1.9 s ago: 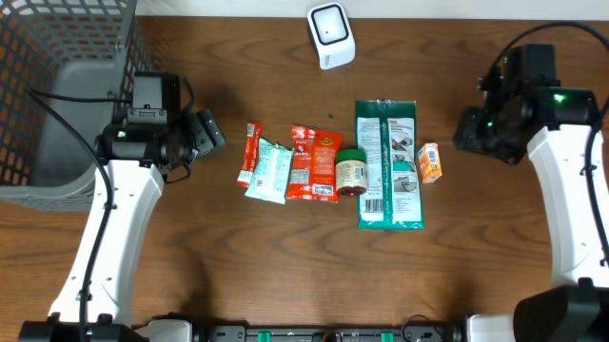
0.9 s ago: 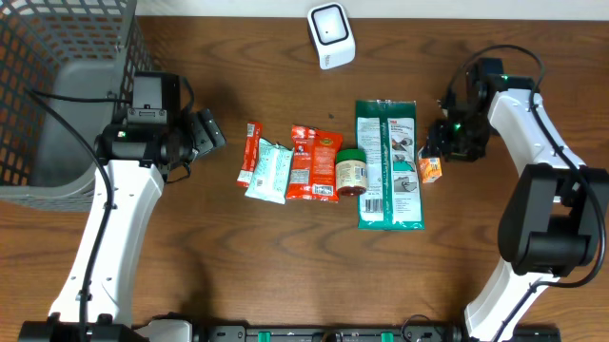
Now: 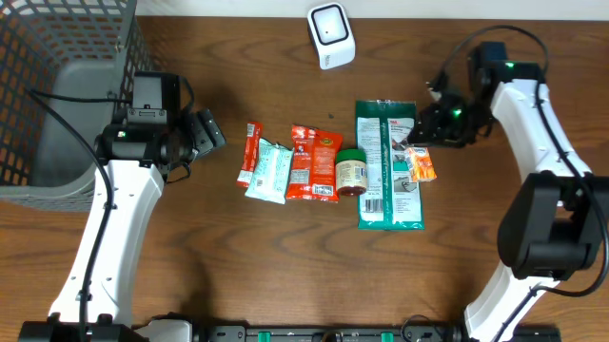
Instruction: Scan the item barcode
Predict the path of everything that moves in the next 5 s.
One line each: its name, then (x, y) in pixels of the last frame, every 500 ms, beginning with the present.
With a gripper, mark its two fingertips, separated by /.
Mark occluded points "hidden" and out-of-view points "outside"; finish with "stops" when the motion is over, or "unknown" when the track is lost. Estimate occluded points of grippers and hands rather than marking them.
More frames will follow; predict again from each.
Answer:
small orange box: (421, 164) (421, 164) (408, 160) (400, 159) (393, 159) (393, 159) (393, 159) (392, 159) (392, 159) (394, 156) (419, 158)
robot's right gripper: (409, 140)/(424, 143) (436, 159)/(438, 159) (422, 167)/(423, 167) (399, 156)/(406, 158) (395, 148)/(410, 153) (392, 149)/(407, 152) (395, 154)/(410, 156) (394, 155)/(408, 158) (395, 156)/(405, 159) (396, 157)/(402, 159) (421, 146)/(421, 146)

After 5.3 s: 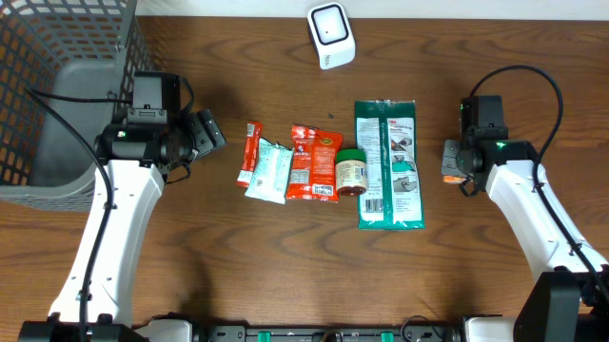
small orange box: (455, 166) hidden hidden hidden hidden (445, 163) (445, 162) (445, 162) (444, 164) (452, 150) (453, 103)
robot's right gripper: (465, 160)/(465, 160) (467, 163)/(467, 163) (450, 149)/(450, 149) (446, 153)/(447, 153) (433, 155)/(456, 151) (429, 139)/(464, 136) (433, 154)/(458, 153) (434, 158)/(450, 156) (436, 159)/(446, 157) (444, 160)/(447, 160) (465, 97)/(468, 97)

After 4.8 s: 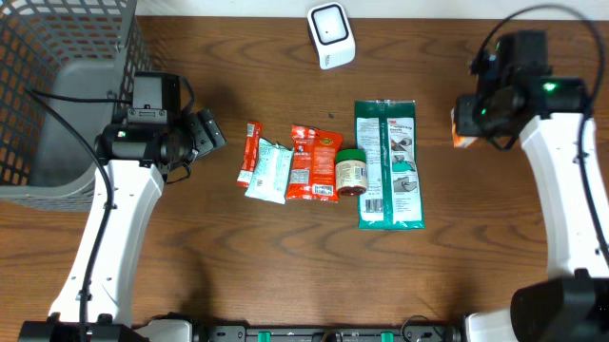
small orange box: (464, 127) (420, 60) (361, 40) hidden hidden hidden (360, 44) (450, 66) (497, 102) hidden hidden
robot's right gripper: (463, 119)/(466, 119) (434, 51)/(438, 51) (352, 33)/(354, 33) (336, 26)/(338, 26) (334, 31)/(337, 31) (334, 33)/(337, 33) (351, 31)/(354, 31) (461, 62)/(464, 62) (525, 117)/(528, 117) (550, 189)/(553, 190) (531, 171)/(568, 184)

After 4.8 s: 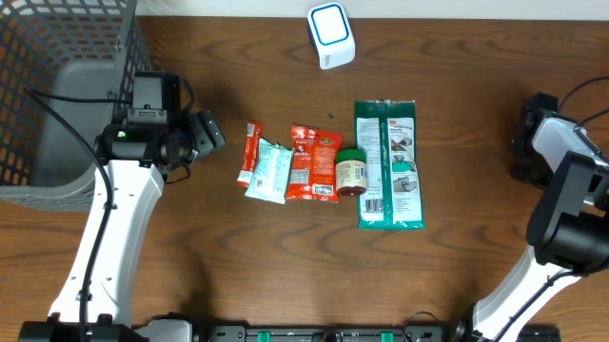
small orange box: hidden hidden (559, 203) (548, 195) (534, 182) (530, 173) (532, 171) stops
robot's right gripper: (538, 184)/(572, 198) (551, 176)/(561, 180) (592, 221)/(592, 221) (555, 202)/(555, 202) (536, 190)/(536, 190) (514, 175)/(515, 175) (520, 175)/(525, 179) (428, 128)/(461, 140) (334, 130)/(376, 135) (329, 144)/(372, 148) (332, 153)/(369, 156)

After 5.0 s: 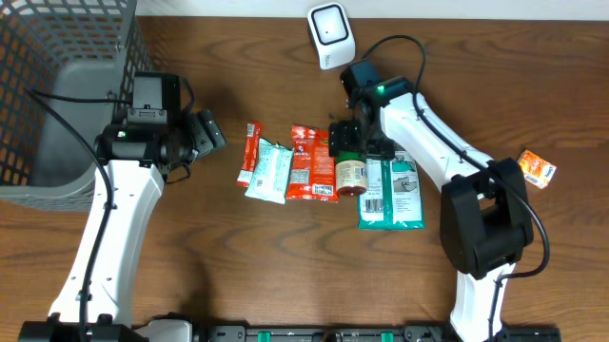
jar with green lid: (351, 172) (351, 172) (351, 174) (354, 168) (359, 161) hidden hidden hidden hidden hidden (351, 161)
robot's right gripper: (332, 153)/(369, 156) (329, 161)/(363, 163) (336, 163)/(361, 164) (337, 161)/(362, 162) (345, 145)/(371, 146) (334, 131)/(364, 132) (351, 130)/(377, 138) (347, 121)/(373, 128) (346, 127)/(372, 131) (340, 128)/(376, 133) (340, 131)/(379, 131)

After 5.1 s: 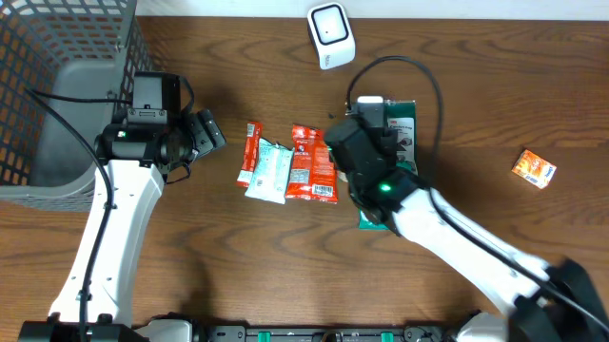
robot's right gripper: (342, 128)/(379, 128) (364, 129)/(401, 131) (340, 148)/(387, 152) (331, 155)/(376, 155) (330, 144)/(370, 144) (332, 154)/(369, 155) (337, 162)/(369, 163) (337, 164)/(370, 162) (332, 164)/(366, 161) (333, 165)/(364, 162) (335, 169)/(365, 166)

